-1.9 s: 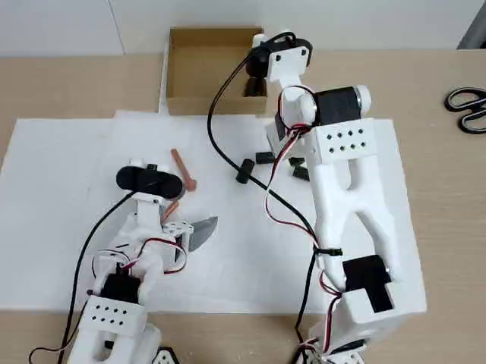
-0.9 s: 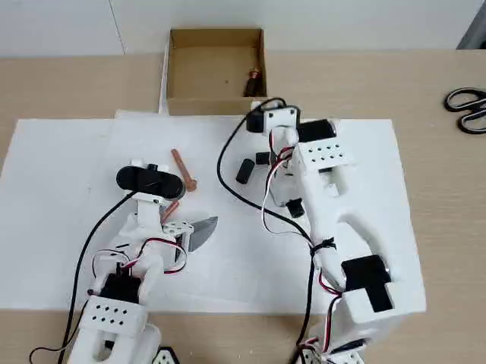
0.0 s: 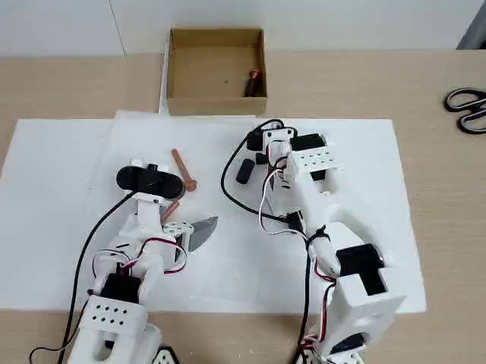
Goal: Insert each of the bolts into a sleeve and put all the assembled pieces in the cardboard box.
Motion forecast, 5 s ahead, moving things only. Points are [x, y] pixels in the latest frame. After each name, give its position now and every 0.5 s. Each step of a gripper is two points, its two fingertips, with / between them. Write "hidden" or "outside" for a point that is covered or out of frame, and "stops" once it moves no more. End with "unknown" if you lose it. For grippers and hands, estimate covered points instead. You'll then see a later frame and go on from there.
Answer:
left gripper: [218, 217]/[213, 218] [218, 217]/[213, 218] [218, 217]/[213, 218] [218, 217]/[213, 218] [218, 217]/[213, 218] [211, 207]/[206, 209] [176, 171]/[171, 170] [176, 165]/[171, 163] [168, 183]/[163, 179] [165, 188]/[157, 180] [169, 189]/[158, 177]
right gripper: [286, 171]/[305, 158] [287, 170]/[305, 158] [289, 170]/[303, 160] [290, 171]/[304, 163] [308, 185]/[323, 181] [338, 203]/[354, 202] [337, 202]/[353, 201] [337, 202]/[353, 201] [336, 205]/[352, 205] stops

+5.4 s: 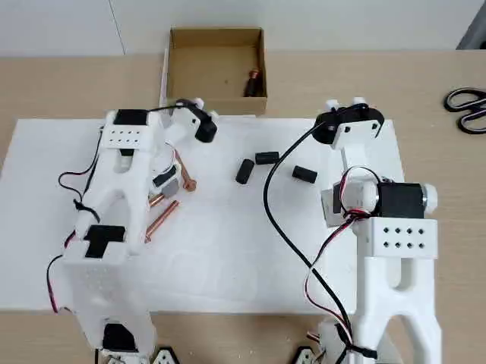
copper bolt: [157, 199] [157, 199] [161, 195] [160, 172] [159, 145] [198, 135] [242, 142] [253, 150] [251, 157] [252, 164] [253, 178]
left gripper: [172, 193]/[159, 179] [169, 197]/[160, 186] [173, 193]/[166, 185] [171, 172]/[161, 166] [168, 147]/[154, 144] [206, 138]/[190, 135] [250, 144]/[234, 140] [261, 151]/[245, 148] [260, 159]/[244, 155] [260, 165]/[244, 161] [262, 180]/[245, 176]
right gripper: [335, 207]/[351, 206] [335, 207]/[351, 206] [335, 207]/[351, 206] [324, 201]/[339, 198] [309, 193]/[325, 187] [279, 200]/[294, 193] [257, 216]/[271, 209] [252, 222]/[267, 215] stops

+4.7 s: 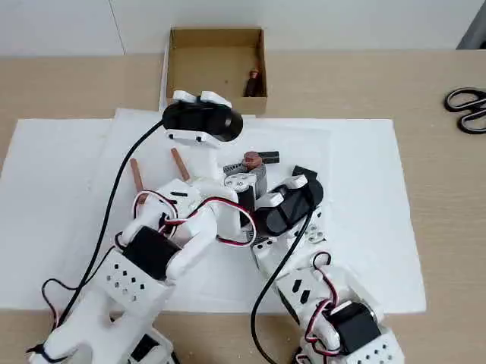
black sleeve: hidden hidden hidden hidden [275, 212] [266, 122] hidden hidden hidden hidden [225, 91]
copper bolt: [252, 167] [254, 186] [258, 199] [266, 202] [274, 205] [264, 114] hidden hidden hidden [230, 83] [223, 86]
left gripper: [260, 168]/[245, 164] [262, 188]/[245, 184] [249, 197]/[228, 190] [214, 188]/[182, 177] [178, 179]/[137, 163] [151, 182]/[112, 168] [141, 185]/[103, 172] [141, 188]/[104, 174] [141, 188]/[104, 174] [142, 190]/[109, 178] [143, 192]/[113, 181]
right gripper: [251, 223]/[266, 216] [250, 222]/[265, 215] [253, 220]/[267, 213] [260, 216]/[275, 210] [267, 212]/[283, 206] [258, 125]/[273, 119] [240, 63]/[255, 58] [229, 61]/[243, 56] [229, 77]/[242, 73] [228, 80]/[248, 74] [235, 62]/[256, 57]

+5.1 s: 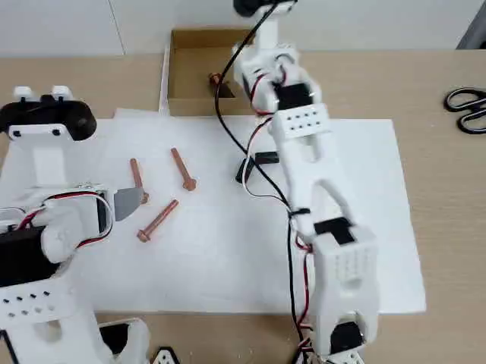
black sleeve: [225, 91] hidden hidden hidden hidden hidden hidden [243, 86] stops
copper bolt: [222, 86] hidden hidden hidden [242, 81] [242, 81] hidden [242, 81] stops
left gripper: [143, 192]/[114, 182] [146, 202]/[124, 194] [149, 212]/[134, 205] [151, 218]/[140, 212] [151, 218]/[140, 212] [151, 218]/[140, 212] [151, 207]/[136, 199] [149, 189]/[126, 179] [146, 211]/[122, 203] [154, 219]/[135, 212] [161, 228]/[149, 222]
right gripper: [237, 58]/[258, 52] [231, 98]/[254, 91] [225, 138]/[249, 129] [223, 164]/[249, 155] [229, 169]/[251, 162] [233, 169]/[250, 165] [240, 158]/[256, 154] [254, 143]/[269, 139] [255, 149]/[270, 145] stops

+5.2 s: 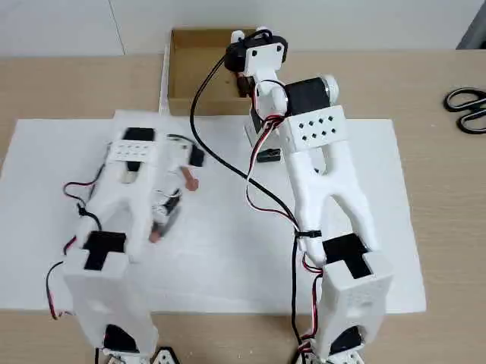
copper bolt: [165, 217] [166, 187] [173, 200] [189, 203] [192, 200] stops
left gripper: [164, 231]/[154, 225] [161, 202]/[153, 192] [157, 210]/[155, 199] [174, 210]/[173, 198] [177, 204]/[176, 188] [183, 182]/[174, 163] [187, 160]/[167, 147] [177, 180]/[156, 169] [168, 199]/[144, 190] [178, 192]/[156, 200] [186, 189]/[164, 205]
right gripper: [254, 149]/[270, 145] [272, 142]/[287, 139] [338, 121]/[354, 122] [344, 122]/[360, 124] stops

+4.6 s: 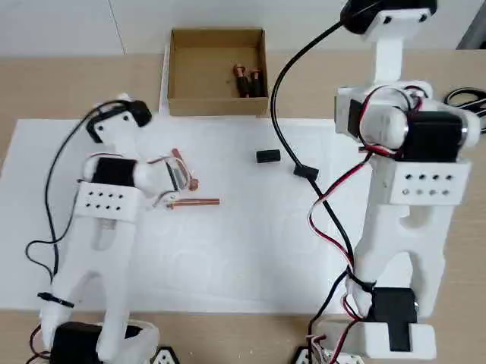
copper bolt: [193, 202] [193, 202] [193, 202] [193, 202] [193, 202] [193, 202] [190, 206] [172, 212] [156, 220] [158, 223] [159, 222]
left gripper: [181, 189]/[159, 201] [187, 189]/[165, 206] [188, 189]/[166, 208] [189, 192]/[162, 211] [190, 195]/[169, 212] [189, 199]/[174, 212] [187, 200]/[177, 210] [175, 206]/[165, 209] [164, 214]/[152, 211] [165, 217]/[154, 214] [167, 215]/[156, 213]

